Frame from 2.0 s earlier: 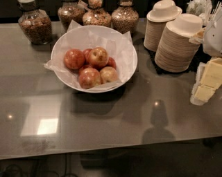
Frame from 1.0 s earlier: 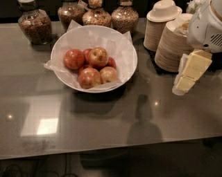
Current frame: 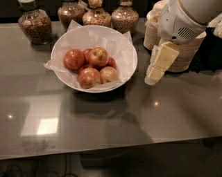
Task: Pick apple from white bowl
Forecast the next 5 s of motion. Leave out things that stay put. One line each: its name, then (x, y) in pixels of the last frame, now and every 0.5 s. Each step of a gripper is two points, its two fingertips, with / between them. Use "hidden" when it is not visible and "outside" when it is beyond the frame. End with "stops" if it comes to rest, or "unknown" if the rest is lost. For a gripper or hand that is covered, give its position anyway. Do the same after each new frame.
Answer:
robot gripper with yellow fingers: (150, 83)/(146, 24) (139, 77)/(136, 19) (126, 68)/(123, 9) (115, 63)/(112, 5) (103, 64)/(100, 11) (91, 65)/(88, 17) (80, 64)/(78, 24) (80, 64)/(75, 26) (81, 65)/(76, 28) (81, 64)/(76, 29) (80, 63)/(75, 29)

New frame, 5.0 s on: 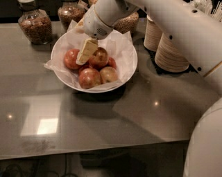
red apple: (74, 59) (74, 59) (74, 59) (74, 59) (74, 59) (74, 59) (75, 59) (75, 58) (76, 56) (77, 54) (85, 54)
robot gripper with yellow fingers: (80, 63)/(75, 29) (79, 67)/(74, 34) (78, 69)/(73, 36) (76, 70)/(71, 38) (76, 71)/(71, 39) (75, 69)/(71, 43) (75, 68)/(71, 45) (75, 68)/(71, 45) (76, 66)/(72, 43) (77, 65)/(75, 40) (84, 65)/(84, 39)

